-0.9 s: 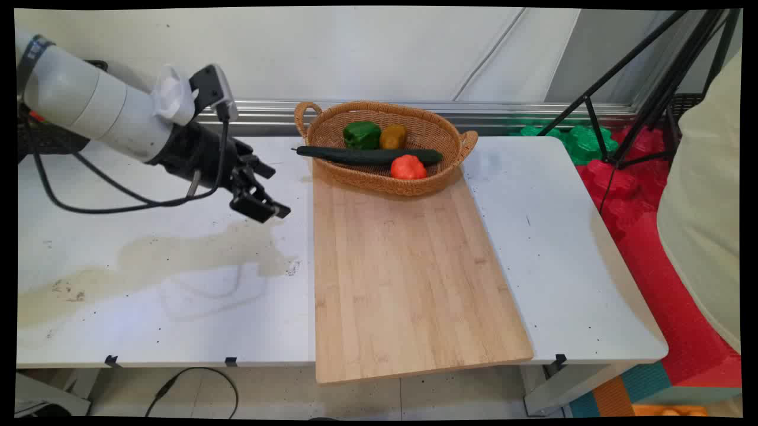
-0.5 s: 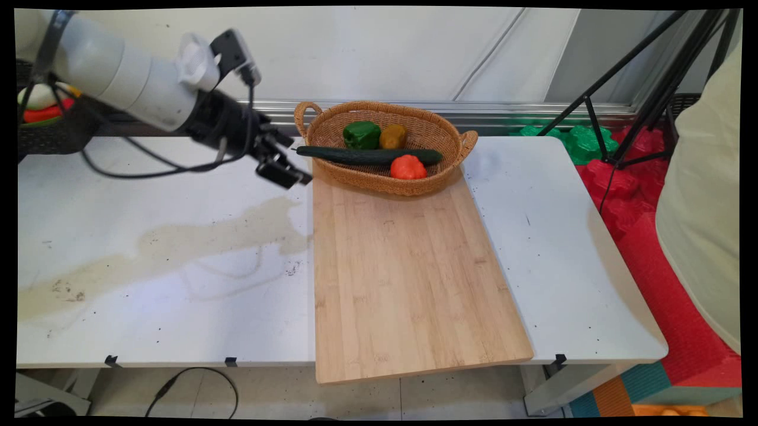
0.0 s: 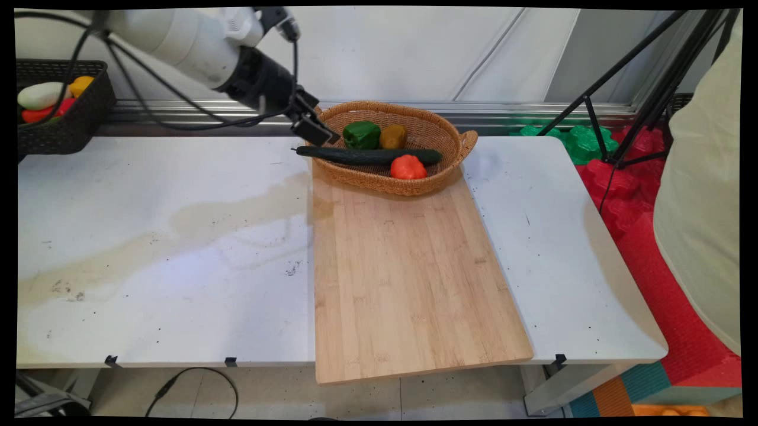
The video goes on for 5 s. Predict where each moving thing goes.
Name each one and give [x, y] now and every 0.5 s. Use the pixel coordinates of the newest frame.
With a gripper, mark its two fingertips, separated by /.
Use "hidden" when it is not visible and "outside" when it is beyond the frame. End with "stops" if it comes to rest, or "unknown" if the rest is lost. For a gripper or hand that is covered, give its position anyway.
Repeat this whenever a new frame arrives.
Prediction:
dark green cucumber: [368, 156] [368, 156] [368, 156] [368, 156] [368, 154] [365, 143] [358, 130] [364, 148] [370, 167] [376, 185] [383, 206]
black robot gripper: [338, 138]/[319, 105] [354, 134]/[337, 108] [359, 148]/[348, 122] [359, 161]/[352, 136] [359, 163]/[354, 145] [356, 150]/[351, 136] [351, 139]/[345, 124] [356, 158]/[350, 142] [361, 177]/[355, 161] [367, 196]/[361, 180] [374, 216]/[368, 201]

